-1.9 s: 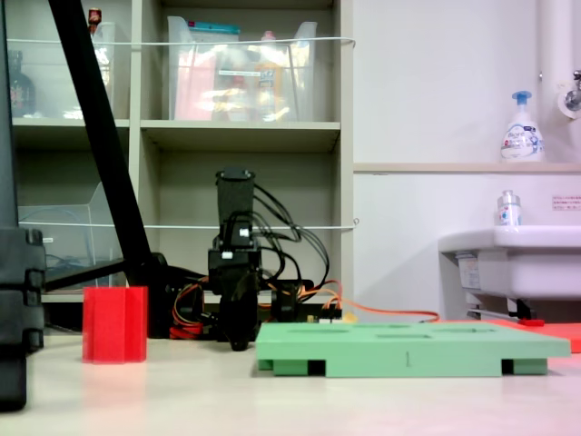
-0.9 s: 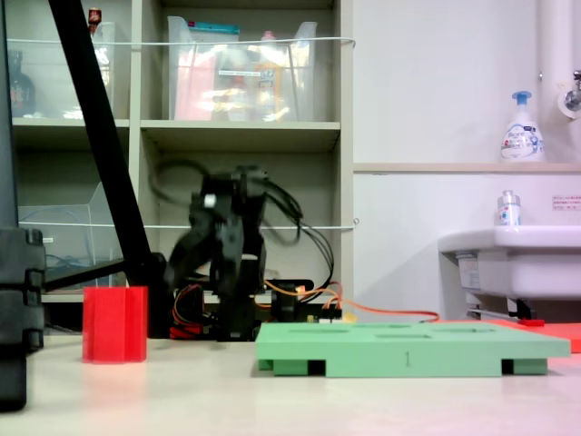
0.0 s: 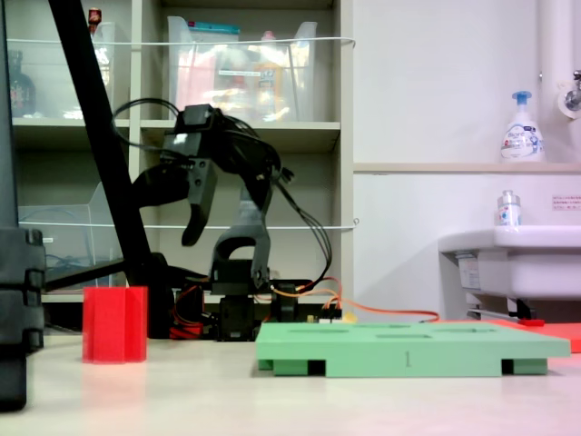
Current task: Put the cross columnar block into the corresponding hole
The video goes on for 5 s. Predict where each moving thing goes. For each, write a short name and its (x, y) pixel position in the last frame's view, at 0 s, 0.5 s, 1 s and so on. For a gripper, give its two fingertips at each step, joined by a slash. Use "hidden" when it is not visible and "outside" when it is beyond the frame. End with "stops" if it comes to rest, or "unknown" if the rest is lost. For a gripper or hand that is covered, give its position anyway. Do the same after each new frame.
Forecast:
black robot gripper: (114, 208)/(187, 243) (103, 217)/(180, 258) (91, 226)/(174, 273) (78, 239)/(168, 289) (65, 258)/(162, 306) (52, 277)/(157, 323) (44, 288)/(154, 334) (43, 288)/(155, 335) (42, 289)/(156, 337) (50, 291)/(152, 334) (59, 293)/(149, 330)

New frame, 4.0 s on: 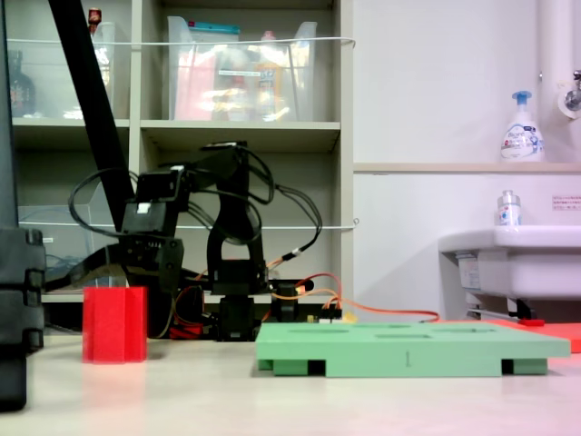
red cross-shaped block: (114, 324) (113, 323) (111, 321) (109, 320) (110, 319) (112, 317) (115, 311) (130, 296) (208, 271) (286, 246) (330, 233)
black robot gripper: (42, 289)/(156, 337) (50, 291)/(152, 334) (59, 293)/(149, 330) (67, 295)/(145, 327) (72, 295)/(148, 323) (77, 295)/(151, 319) (85, 295)/(155, 316) (103, 284)/(167, 305) (177, 262)/(244, 275) (251, 240)/(321, 245) (293, 231)/(363, 229)

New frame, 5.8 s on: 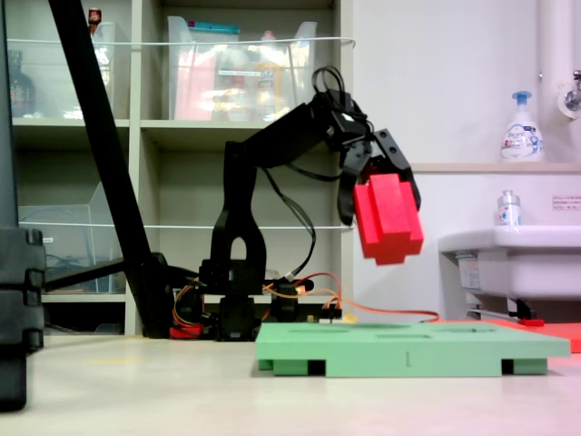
red cross-shaped block: (388, 219) (417, 215) (434, 229) (439, 246) (437, 262) (442, 275) (448, 280) (453, 285) (456, 293) (458, 302) (458, 302)
black robot gripper: (347, 223)/(416, 211) (375, 225)/(442, 203) (394, 240)/(460, 215) (399, 256)/(466, 231) (398, 270)/(465, 246) (402, 282)/(470, 259) (407, 287)/(475, 264) (412, 291)/(480, 269) (415, 299)/(483, 277) (416, 309)/(485, 288) (416, 309)/(485, 288)

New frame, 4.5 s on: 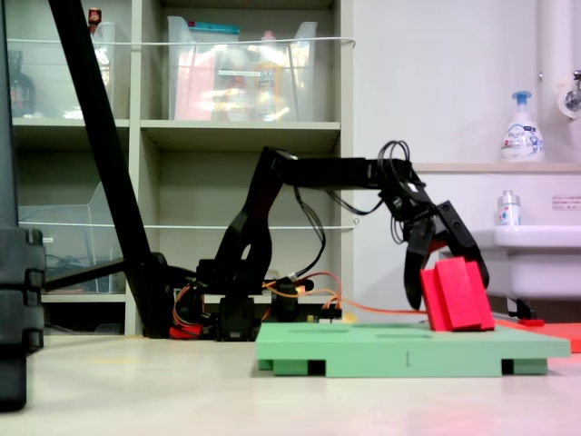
red cross-shaped block: (458, 302) (458, 302) (458, 302) (458, 303) (459, 304) (459, 304) (455, 301) (453, 300) (458, 314) (461, 324) (461, 324)
black robot gripper: (416, 309)/(485, 288) (416, 309)/(485, 288) (416, 309)/(485, 288) (416, 309)/(485, 288) (420, 311)/(487, 289) (422, 312)/(488, 290) (412, 323)/(470, 294) (405, 325)/(466, 295) (401, 318)/(464, 290) (393, 293)/(454, 271) (342, 208)/(373, 196)

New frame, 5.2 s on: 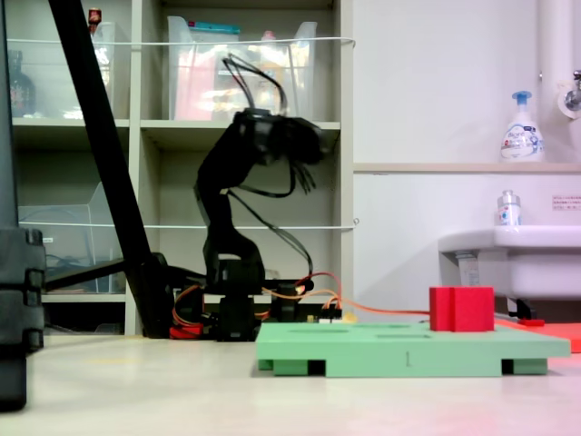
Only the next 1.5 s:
black robot gripper: (311, 160)/(324, 153) (234, 317)/(241, 315) (219, 348)/(224, 348) (219, 348)/(224, 348)

